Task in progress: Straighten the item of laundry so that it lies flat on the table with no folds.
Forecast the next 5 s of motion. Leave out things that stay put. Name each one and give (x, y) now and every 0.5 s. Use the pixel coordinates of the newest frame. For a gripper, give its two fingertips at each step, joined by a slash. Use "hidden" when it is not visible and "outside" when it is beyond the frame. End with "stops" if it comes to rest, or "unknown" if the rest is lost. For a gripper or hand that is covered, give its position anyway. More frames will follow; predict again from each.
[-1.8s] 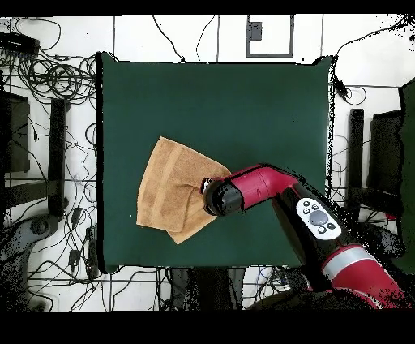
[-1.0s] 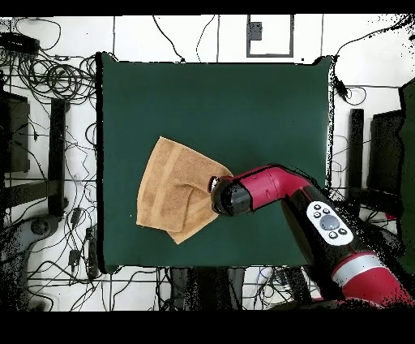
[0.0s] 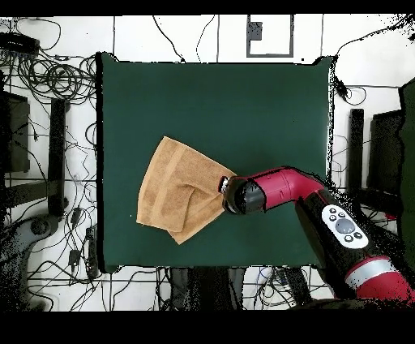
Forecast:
orange towel: (184, 189) (185, 189) (186, 188) (186, 188) (187, 188) (188, 188) (201, 187) (222, 183) (235, 180) (239, 178) (240, 178)
robot gripper: (231, 185)/(235, 186) (233, 184)/(237, 185) (235, 184)/(238, 184) (236, 183)/(239, 183) (237, 183)/(240, 182) (238, 183)/(242, 182) (249, 180)/(252, 179) (267, 173)/(270, 172) (278, 169)/(281, 168) (280, 167)/(287, 166) (279, 165)/(291, 163)

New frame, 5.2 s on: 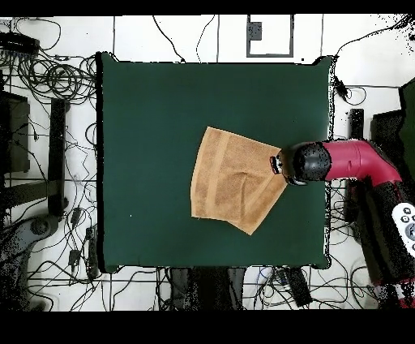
robot gripper: (279, 164)/(291, 162) (267, 158)/(279, 156) (253, 166)/(265, 164) (242, 176)/(254, 173) (228, 181)/(239, 178) (209, 184)/(221, 181) (201, 190)/(212, 187) (198, 196)/(210, 193) (203, 202)/(214, 199) (207, 205)/(215, 203) (210, 205)/(214, 204)

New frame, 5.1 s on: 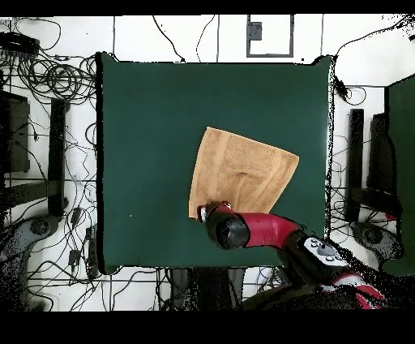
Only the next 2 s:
orange towel: (239, 179) (239, 178) (238, 176) (230, 171) (223, 168)
robot gripper: (210, 205)/(214, 204) (207, 204)/(211, 203) (202, 198)/(206, 197) (185, 183)/(189, 181) (176, 175)/(180, 173)

